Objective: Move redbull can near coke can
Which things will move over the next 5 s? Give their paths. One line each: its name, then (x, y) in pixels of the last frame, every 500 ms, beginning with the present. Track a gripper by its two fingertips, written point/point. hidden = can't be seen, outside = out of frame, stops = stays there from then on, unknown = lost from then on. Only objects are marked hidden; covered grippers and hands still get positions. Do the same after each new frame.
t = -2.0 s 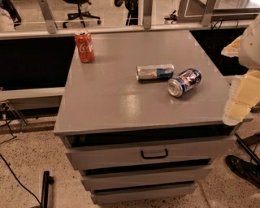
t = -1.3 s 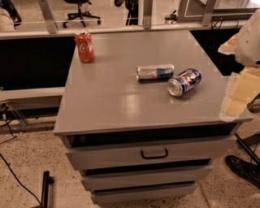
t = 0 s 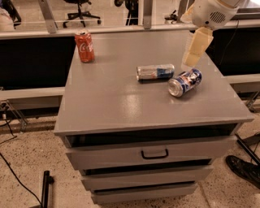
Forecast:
silver and blue Red Bull can: (155, 72) (155, 72) (155, 72) (155, 72) (155, 72) (154, 73) (154, 76) (153, 65) (150, 48) (142, 35) (140, 35)
robot gripper: (186, 69)/(182, 20) (170, 66)/(168, 23) (159, 66)/(158, 35) (157, 74)/(157, 44) (160, 83)/(159, 54) (162, 87)/(161, 62) (163, 85)/(162, 68) (163, 75)/(162, 60) (161, 61)/(162, 44) (153, 48)/(155, 30) (151, 47)/(152, 30)

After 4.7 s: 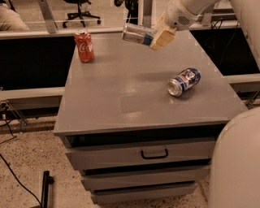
silver and blue Red Bull can: (142, 35) (139, 34) (135, 34) (128, 32) (121, 33) (115, 36) (113, 39) (112, 43) (111, 46) (112, 50) (111, 46)
robot gripper: (153, 48)/(155, 30) (150, 47)/(150, 29) (146, 45)/(146, 28) (139, 42)/(139, 26) (132, 42)/(131, 26) (127, 44)/(125, 28) (125, 47)/(122, 30) (124, 49)/(121, 34) (123, 52)/(120, 37) (126, 60)/(117, 36) (128, 66)/(115, 28)

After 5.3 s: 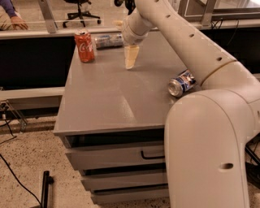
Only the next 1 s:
robot gripper: (129, 68)/(114, 23) (132, 62)/(120, 14) (134, 55)/(127, 5)

